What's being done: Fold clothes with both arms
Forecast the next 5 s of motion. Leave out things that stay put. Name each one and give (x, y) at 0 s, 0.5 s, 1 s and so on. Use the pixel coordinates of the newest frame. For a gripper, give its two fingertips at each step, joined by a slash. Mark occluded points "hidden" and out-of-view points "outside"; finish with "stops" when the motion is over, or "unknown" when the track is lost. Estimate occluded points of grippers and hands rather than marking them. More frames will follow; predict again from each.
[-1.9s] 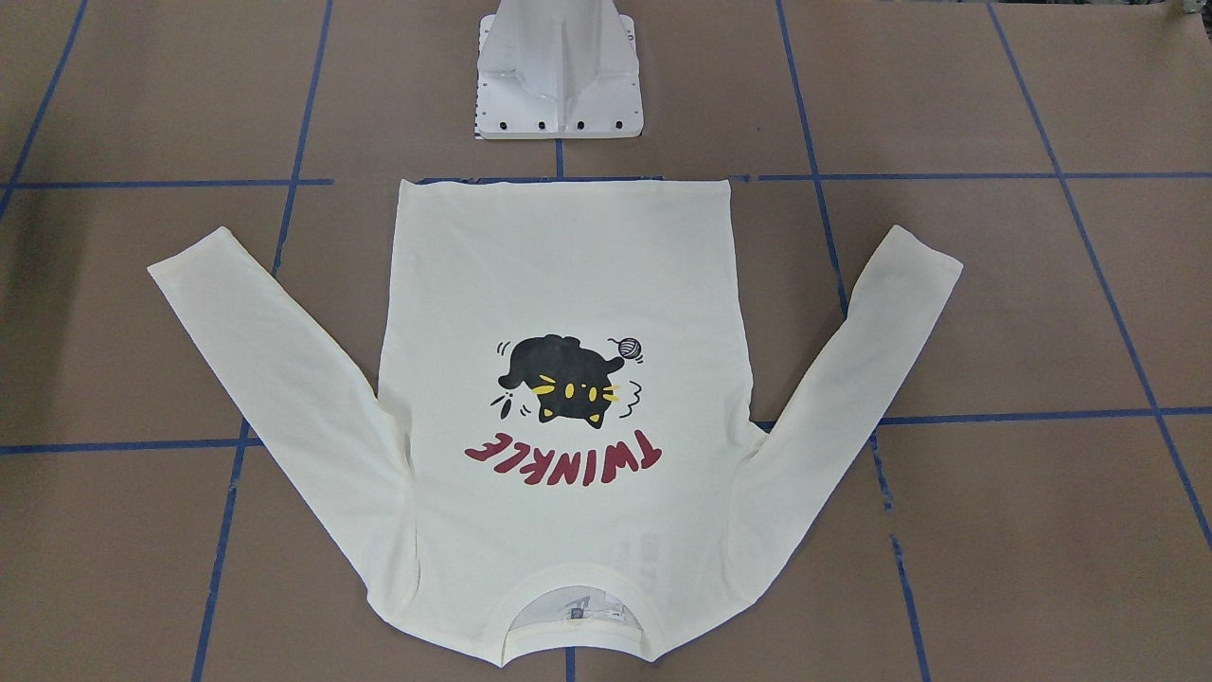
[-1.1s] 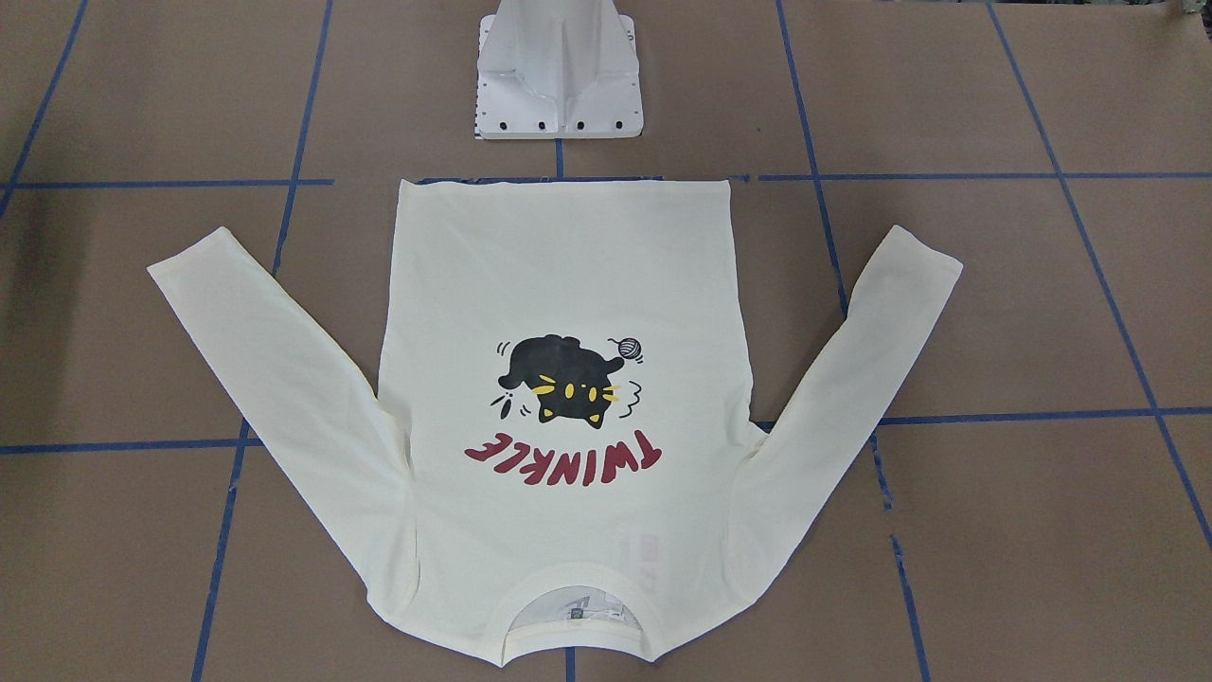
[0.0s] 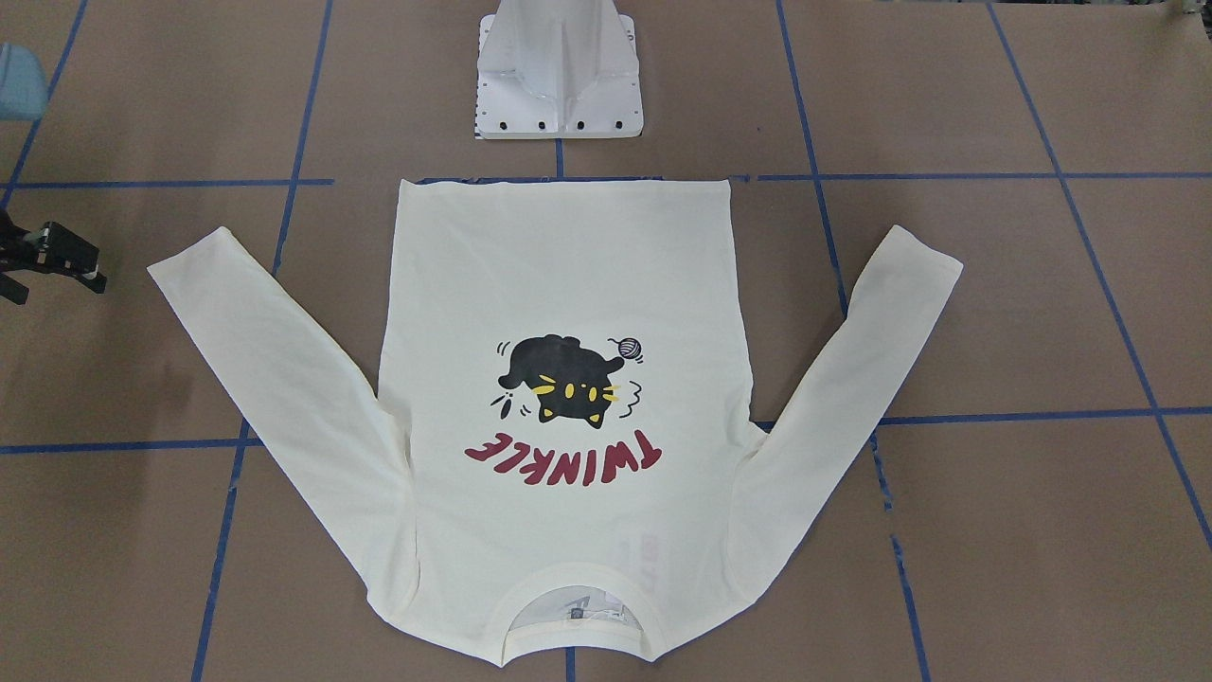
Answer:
cream long-sleeve cat-print shirt: (562, 417) (562, 417) (562, 417) (562, 417) (562, 417) (562, 417) (562, 417) (565, 417) (572, 418) (587, 422) (598, 424)
robot's right gripper: (99, 288)/(26, 298) (160, 285)/(99, 287) (186, 275)/(130, 273) (182, 273)/(131, 268) (170, 271)/(144, 269) (171, 271)/(144, 268) (163, 270)/(162, 270) (188, 253)/(186, 253) (273, 280)/(272, 280) (457, 338)/(456, 338) (677, 389)/(675, 389)

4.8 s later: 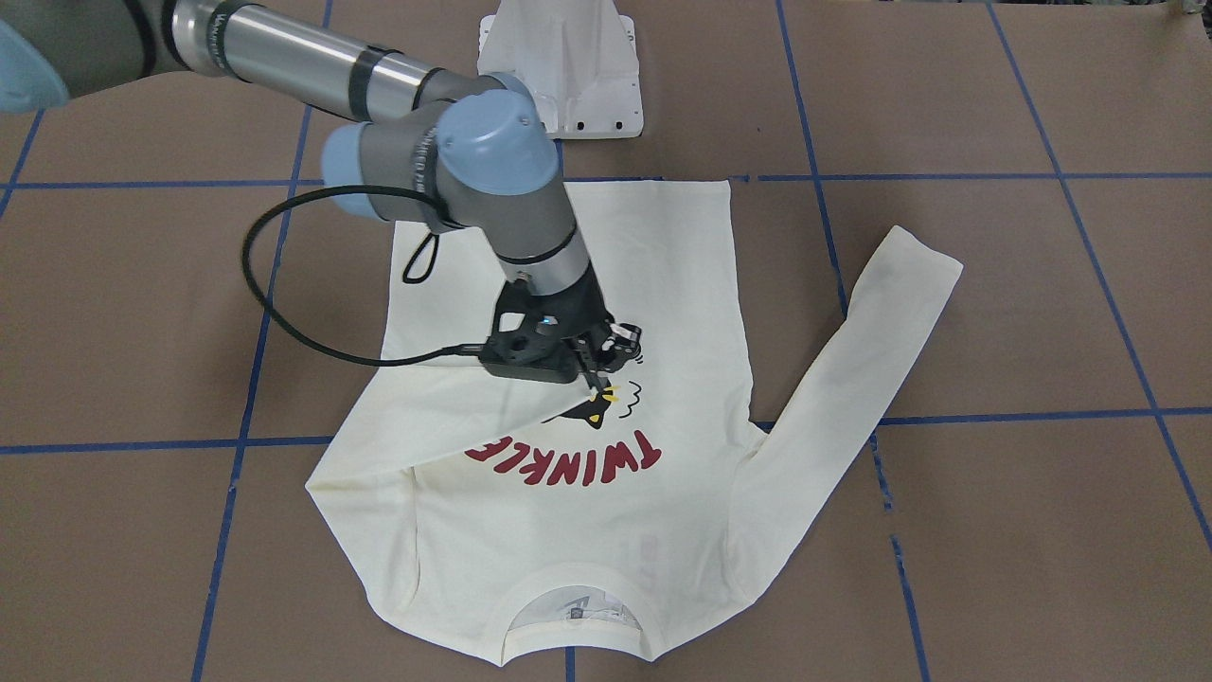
robot's left gripper: outside outside outside/(1208, 287) (1170, 341)/(1107, 307) (1073, 374)/(1017, 355) (1025, 392)/(967, 382) (1040, 334)/(985, 327) (1035, 296)/(983, 293) (977, 280)/(930, 277) stops
robot's right gripper: (599, 385)/(598, 385) (744, 368)/(742, 368) (775, 339)/(768, 340) (807, 342)/(754, 346) (659, 378)/(584, 374) (394, 408)/(326, 400) (306, 412)/(239, 405) (290, 400)/(224, 393) (293, 394)/(227, 388) (307, 391)/(242, 385) (325, 387)/(259, 382)

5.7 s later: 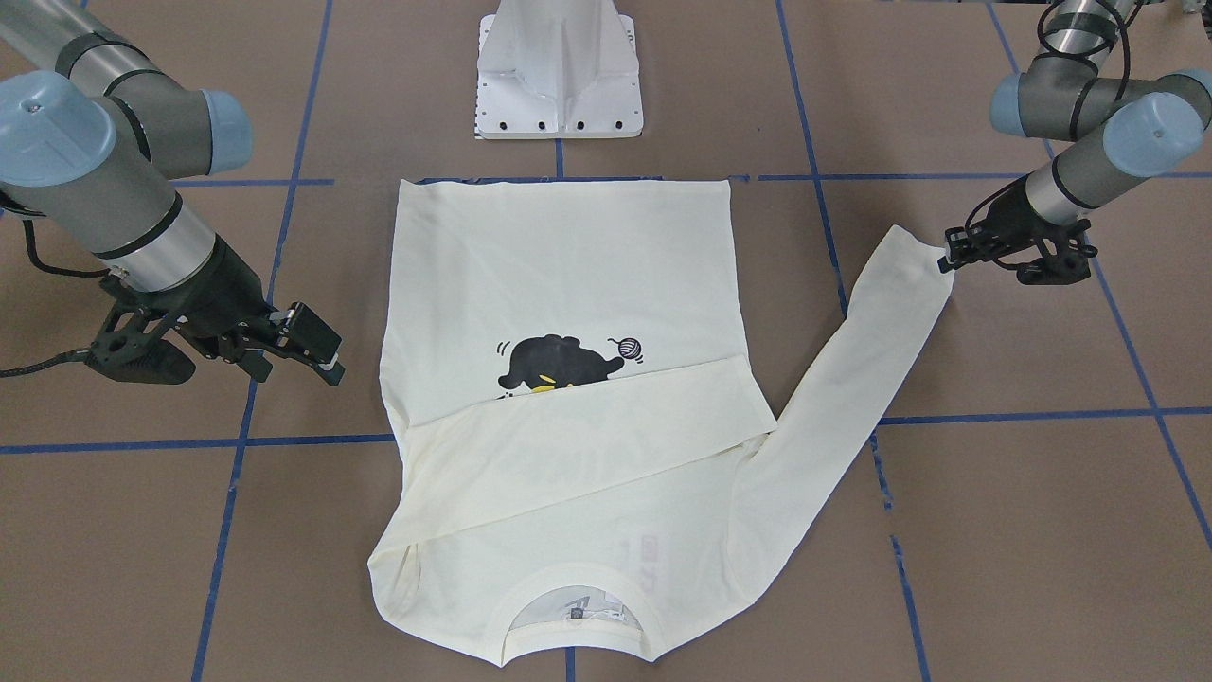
cream long-sleeve cat-print shirt: (606, 421) (595, 423) (585, 424) (577, 425) (569, 426) stops
robot's left gripper: (943, 270)/(938, 270) (889, 254)/(888, 254) (684, 323)/(683, 324) (441, 372)/(438, 372) (402, 370)/(382, 369) (583, 350)/(543, 344) (716, 325)/(679, 315) (742, 311)/(705, 301) (745, 306)/(707, 296) (753, 299)/(715, 287) (759, 290)/(721, 278)
robot's right gripper: (337, 380)/(271, 377) (328, 371)/(262, 369) (242, 351)/(175, 351) (190, 350)/(122, 350) (180, 355)/(112, 354) (254, 325)/(194, 318) (402, 232)/(351, 223) (423, 185)/(382, 173) (416, 188)/(387, 179) (418, 198)/(390, 189) (422, 195)/(410, 191)

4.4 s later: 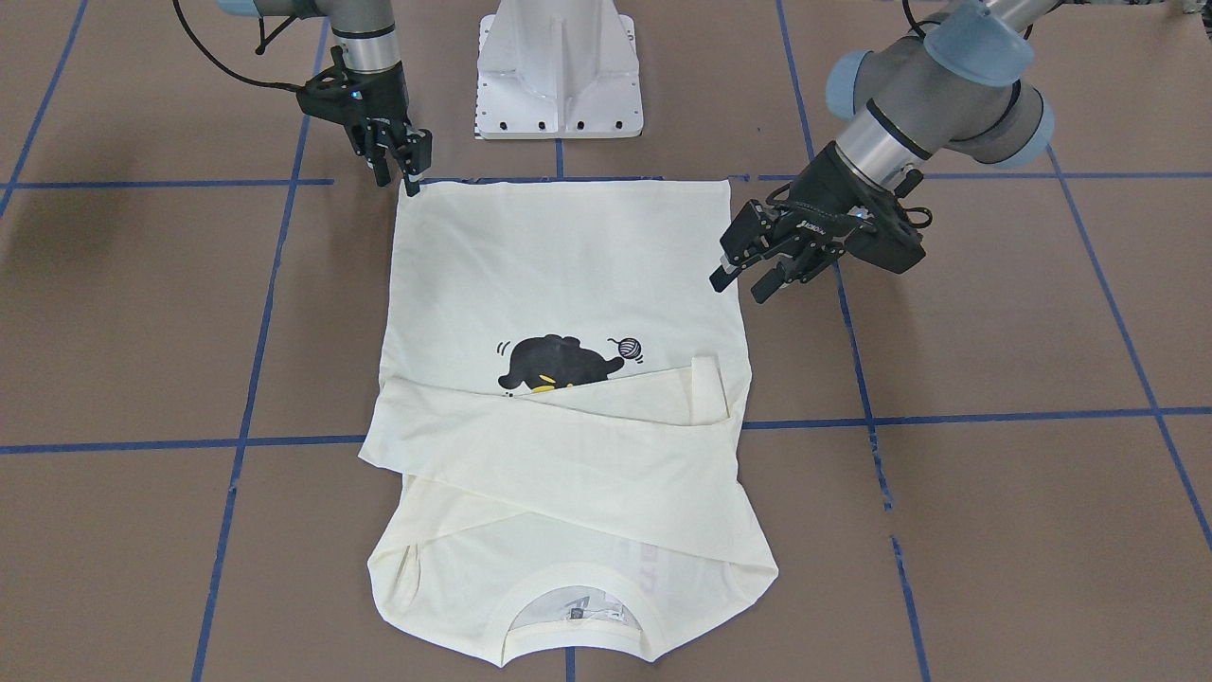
cream long-sleeve cat-print shirt: (566, 426) (566, 426) (566, 425) (566, 424) (566, 424) (566, 424) (566, 424) (565, 421) (558, 402) (553, 394) (549, 397)
robot's left gripper: (753, 300)/(714, 288) (759, 291)/(721, 279) (747, 280)/(709, 270) (734, 215)/(697, 218) (752, 186)/(721, 194) (739, 180)/(710, 187) (729, 183)/(705, 189) (718, 187)/(717, 187) (711, 162)/(711, 162) (698, 110)/(698, 110) (677, 162)/(677, 162)
robot's right gripper: (414, 196)/(387, 187) (429, 196)/(404, 188) (416, 189)/(414, 189) (414, 177)/(413, 176) (413, 175)/(412, 175) (411, 176)/(411, 175) (411, 176)/(410, 175) (411, 176)/(410, 175) (403, 164)/(402, 164) (388, 113)/(387, 113) (375, 154)/(373, 153)

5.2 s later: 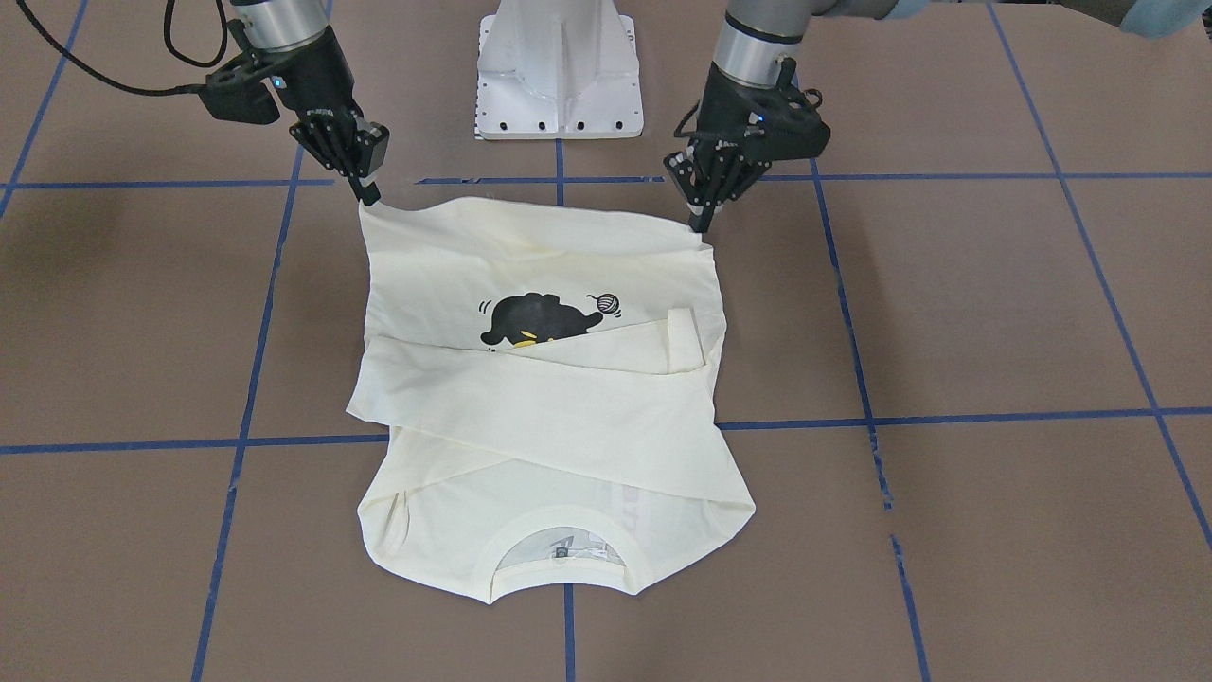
cream long-sleeve cat-print shirt: (547, 398) (553, 430) (556, 444) stops
robot's left gripper: (697, 232)/(696, 232) (769, 407)/(768, 407) (773, 483)/(772, 483) (780, 495)/(779, 495) (780, 493)/(779, 494) (791, 487)/(785, 489) (811, 478)/(780, 481) stops
robot's right gripper: (373, 205)/(372, 205) (352, 356)/(351, 356) (357, 436)/(355, 435) (359, 481)/(358, 481) (356, 513)/(355, 512) (356, 530)/(351, 528) (370, 498)/(318, 484) (372, 384)/(320, 367) (406, 350)/(363, 334) (396, 351)/(357, 335) (387, 351)/(353, 336)

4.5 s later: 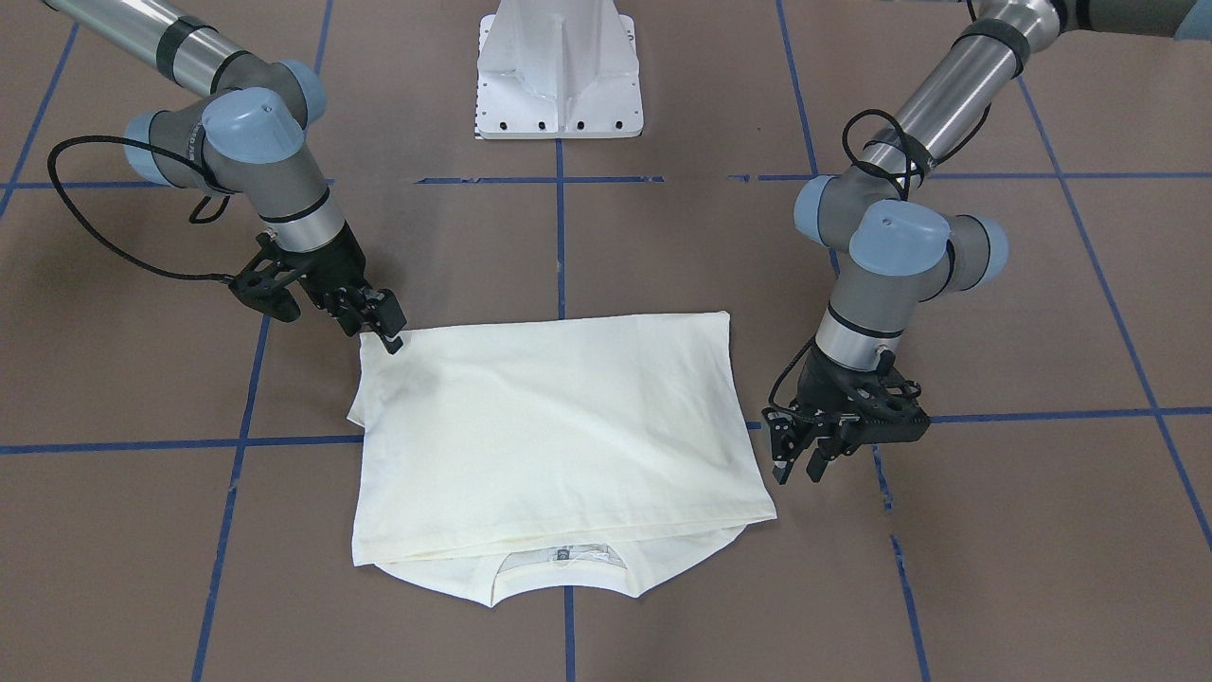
cream long-sleeve cat-print shirt: (559, 453) (559, 453) (555, 449) (517, 402) (503, 366) (488, 330) (477, 303) (477, 303) (477, 303) (496, 325) (533, 364)
robot's left gripper: (811, 479)/(779, 481) (810, 479)/(779, 481) (808, 478)/(777, 480) (801, 474)/(769, 475) (789, 448)/(754, 447) (738, 384)/(707, 383) (683, 304)/(652, 306) (664, 285)/(633, 289) (666, 289)/(645, 292) (669, 307)/(668, 308) (710, 407)/(709, 407)
robot's right gripper: (395, 351)/(357, 335) (387, 351)/(353, 336) (374, 344)/(373, 343) (367, 255)/(366, 255) (402, 124)/(400, 124) (415, 125)/(384, 122) (389, 170)/(344, 165) (358, 214)/(316, 203) (361, 216)/(318, 205) (358, 227)/(315, 215) (368, 229)/(325, 218)

